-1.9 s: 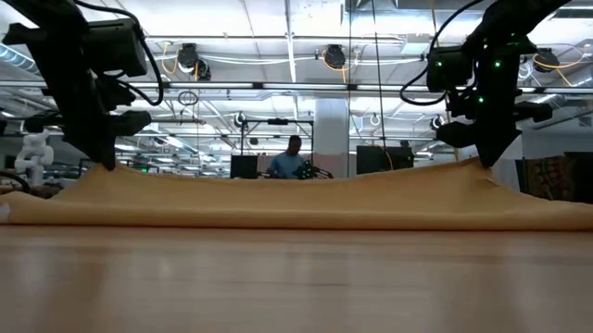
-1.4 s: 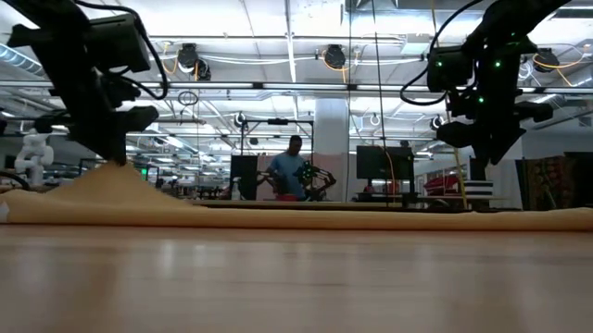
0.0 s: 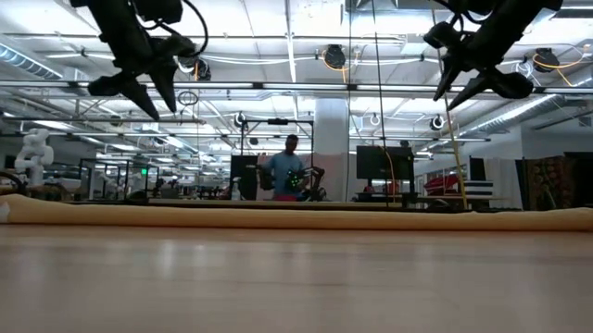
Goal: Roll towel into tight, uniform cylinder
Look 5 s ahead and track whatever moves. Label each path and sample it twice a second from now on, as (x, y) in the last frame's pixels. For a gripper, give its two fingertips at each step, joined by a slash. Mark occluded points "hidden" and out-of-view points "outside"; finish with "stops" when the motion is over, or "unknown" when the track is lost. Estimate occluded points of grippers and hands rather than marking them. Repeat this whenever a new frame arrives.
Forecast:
orange waffle-weave towel: (296, 218) (296, 218) (296, 218) (289, 219) (268, 219) (258, 219) (258, 219) (258, 220) (253, 222) stops
robot's left gripper: (158, 117)/(174, 109) (147, 173)/(164, 167) (125, 210)/(145, 206) (107, 213)/(124, 210) (83, 203)/(103, 196) (128, 118)/(139, 103) outside outside (26, 220)/(31, 205) (81, 93)/(81, 67) outside
robot's right gripper: (435, 103)/(446, 111) (444, 125)/(457, 132) (440, 174)/(453, 176) (435, 226)/(443, 226) (407, 225)/(414, 225) (400, 176)/(408, 179) (372, 111)/(381, 121) (360, 86)/(370, 99) (365, 74)/(375, 89) (367, 71)/(377, 86) (384, 79)/(393, 94)

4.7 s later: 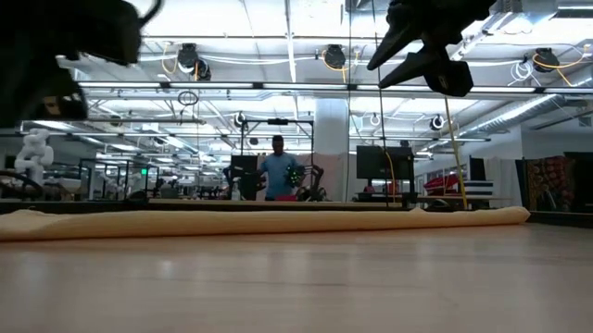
orange waffle-weave towel: (252, 223) (252, 223) (251, 223) (211, 213) (185, 183) (221, 162) (223, 160) (224, 160) (220, 157) (215, 157) (214, 159)
robot's left gripper: (5, 110)/outside (12, 127)/outside outside outside (140, 56)/(139, 55) (243, 43)/(243, 42) (245, 40)/(244, 37) (243, 40)/(242, 37) (243, 32)/(235, 9) (162, 55)/(137, 9) (31, 93)/outside
robot's right gripper: (370, 70)/(379, 85) (397, 87)/(405, 101) (399, 85)/(408, 99) (384, 68)/(393, 85) (349, 8)/(349, 33) (306, 20)/(312, 80) (232, 19)/(248, 68) (234, 48)/(241, 63) (236, 49)/(238, 54) (241, 59)/(241, 59) (242, 62)/(242, 62)

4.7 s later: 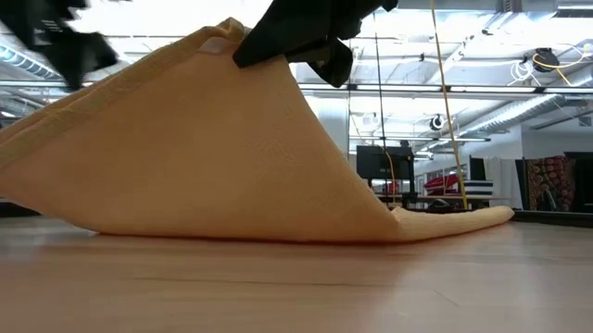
orange waffle-weave towel: (214, 159) (214, 159) (214, 158) (256, 150) (298, 142) (341, 134) (324, 104) (308, 105) (298, 111) (316, 130) (391, 153)
robot's left gripper: (81, 81)/(34, 36) outside (24, 145)/outside (36, 154)/(33, 154) (171, 66)/(171, 66) (253, 4)/(254, 4) outside outside outside outside outside
robot's right gripper: (242, 62)/(242, 62) (242, 62)/(242, 62) (242, 62)/(242, 62) (254, 77)/(254, 77) (313, 64)/(313, 64) (321, 13)/(321, 14) outside outside outside outside outside

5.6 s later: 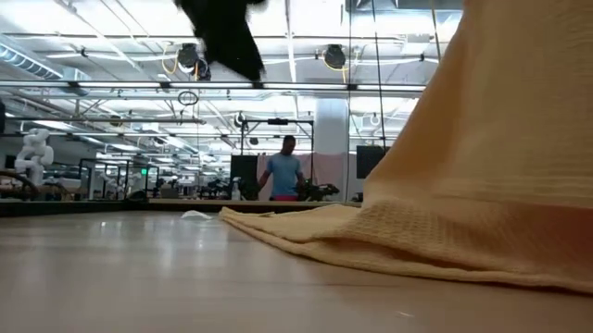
orange waffle-weave towel: (482, 180) (482, 180) (482, 180) (408, 165) (343, 149) (329, 147) (330, 157) (336, 156) (356, 166) (380, 179) (379, 179)
robot's left gripper: (260, 82)/(264, 72) (237, 209)/(248, 207) (238, 220)/(245, 220) (255, 197)/(255, 197) (270, 152)/(270, 152) (275, 166)/(275, 166) (270, 164)/(277, 162) (268, 126)/(276, 108) (271, 138)/(283, 114) (301, 155)/(311, 132) (334, 161)/(336, 153)
robot's right gripper: outside outside outside outside outside (342, 15)/(342, 15) (339, 43)/(339, 43) (343, 40)/(343, 40) (379, 55)/(379, 55) (413, 92)/(413, 92) (408, 88)/(408, 88)

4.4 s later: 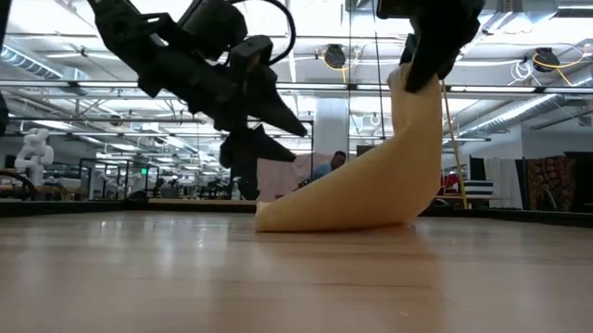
orange waffle-weave towel: (380, 179) (379, 179) (379, 179) (376, 178) (377, 175) (379, 172) (392, 182) (392, 192) (378, 184) stops
robot's left gripper: (297, 153)/(307, 128) (323, 161)/(326, 149) (347, 187)/(342, 185) (354, 196)/(351, 188) (352, 213)/(349, 211) (319, 163)/(319, 161) (303, 178)/(309, 169) (272, 225)/(276, 225) (298, 162)/(300, 154) (328, 163)/(324, 152) (344, 202)/(341, 197)
robot's right gripper: (411, 92)/(411, 92) (410, 89)/(410, 89) (410, 89)/(410, 89) (407, 86)/(407, 86) (404, 85)/(404, 85) (428, 59)/(428, 59) (460, 107)/(460, 107) (491, 153)/(491, 153) (431, 111)/(431, 111) (423, 121)/(423, 121) (423, 120)/(423, 120)

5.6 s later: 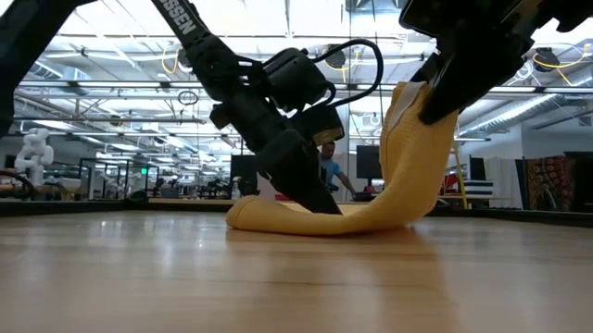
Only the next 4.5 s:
orange waffle-weave towel: (374, 186) (373, 186) (376, 187) (371, 186) (352, 183) (335, 180) (324, 155) (320, 150) (331, 171) (334, 176)
robot's left gripper: (342, 216)/(340, 214) (337, 202)/(332, 202) (334, 221)/(325, 220) (338, 219)/(337, 219) (334, 173)/(330, 171) (312, 167)/(311, 166) (239, 76)/(238, 76) (192, 111)/(187, 106) (188, 127)/(170, 108) (189, 160)/(140, 159)
robot's right gripper: (423, 120)/(423, 120) (422, 120)/(422, 120) (422, 120)/(422, 120) (422, 120)/(422, 120) (398, 109)/(398, 109) (392, 115)/(392, 115) (422, 100)/(422, 100) (431, 100)/(430, 100) stops

